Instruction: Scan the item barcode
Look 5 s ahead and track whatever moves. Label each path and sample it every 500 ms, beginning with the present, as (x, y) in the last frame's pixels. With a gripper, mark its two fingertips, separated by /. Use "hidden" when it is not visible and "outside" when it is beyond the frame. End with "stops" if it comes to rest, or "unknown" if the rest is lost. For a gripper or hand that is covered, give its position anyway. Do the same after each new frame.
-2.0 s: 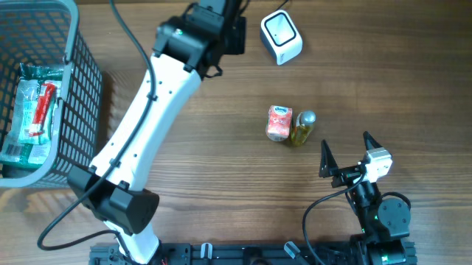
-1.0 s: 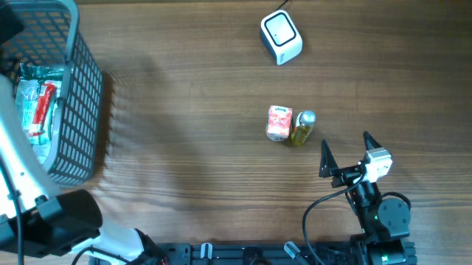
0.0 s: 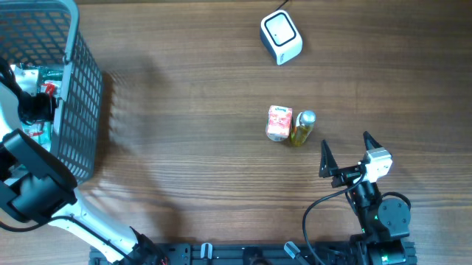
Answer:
green packet with red stripe: (32, 116) (32, 116) (32, 115) (30, 114) (21, 77) (59, 61) (155, 87) (212, 107) (209, 115) stops
robot's left gripper: (23, 116)/(61, 114) (19, 114)/(58, 113) (33, 119)/(55, 117) (39, 116)/(40, 115) outside (55, 10)/(57, 10) (190, 76)/(192, 76) (214, 106)/(215, 106) (205, 116)/(223, 114) (195, 104)/(229, 102) (130, 67)/(169, 56)

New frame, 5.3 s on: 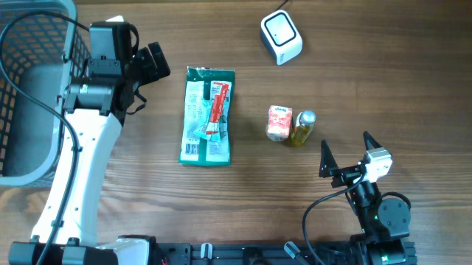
robot's right gripper: (325, 142)/(364, 134) (325, 142)/(364, 134) (323, 142)/(362, 134) (348, 147)/(392, 137) (331, 86)/(372, 84) (311, 96)/(336, 103) (316, 97)/(349, 108) (319, 104)/(353, 115) (307, 110)/(343, 118) (290, 113)/(326, 118) (288, 115)/(323, 120)

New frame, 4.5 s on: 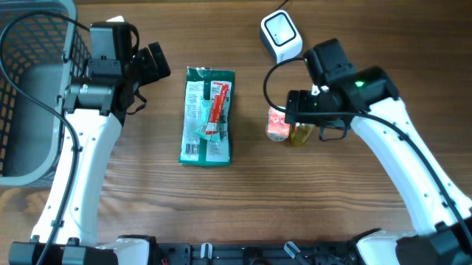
yellow bottle with silver cap: (303, 128) (303, 128) (303, 128) (303, 128) (304, 128) (304, 128) (304, 128) (304, 128) (304, 128) (307, 127) (313, 125)
robot's right gripper: (290, 113)/(326, 118) (288, 115)/(323, 120) (292, 118)/(319, 121) (295, 122)/(319, 124) (299, 121)/(319, 123) (290, 119)/(328, 124) (292, 121)/(327, 125) (294, 121)/(325, 125) (296, 122)/(323, 125) (296, 120)/(322, 124) (296, 124)/(320, 127)

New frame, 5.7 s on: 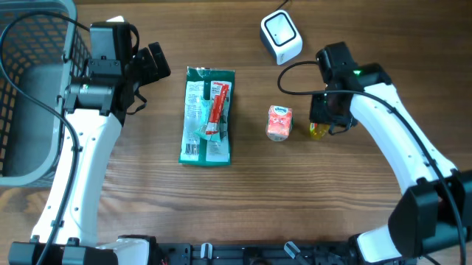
robot's right gripper: (318, 117)/(334, 119) (319, 118)/(336, 119) (319, 123)/(336, 124) (309, 124)/(345, 126) (311, 96)/(352, 98) (294, 99)/(313, 101) (282, 111)/(295, 113) (281, 112)/(295, 115) (281, 116)/(293, 119) (281, 117)/(292, 119) (284, 119)/(286, 119)

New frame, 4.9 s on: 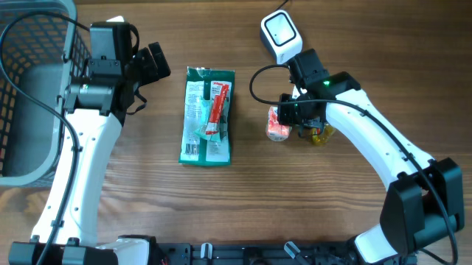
small pink pack: (280, 121) (273, 124) (246, 132) (220, 140) (226, 145) (240, 149) stops
robot's right gripper: (281, 119)/(291, 121) (278, 120)/(279, 120) (251, 126)/(252, 127) (227, 138)/(227, 138) (230, 140)/(232, 139) (218, 142)/(244, 139) (220, 126)/(257, 122) (258, 117)/(295, 119) (260, 117)/(296, 120) (259, 122)/(294, 124) (255, 121)/(289, 120)

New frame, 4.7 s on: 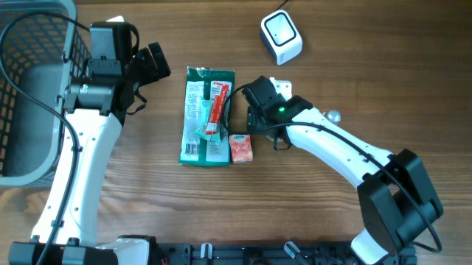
jar with green lid: (279, 127) (275, 127) (270, 127) (267, 128) stops
robot's right gripper: (257, 119)/(292, 121) (252, 123)/(286, 122) (247, 126)/(281, 124) (248, 127)/(280, 124) (251, 127)/(276, 124) (252, 127)/(276, 124) (245, 115)/(281, 109) (286, 94)/(325, 97) (311, 106)/(351, 113) (311, 117)/(350, 123) (310, 122)/(346, 127)

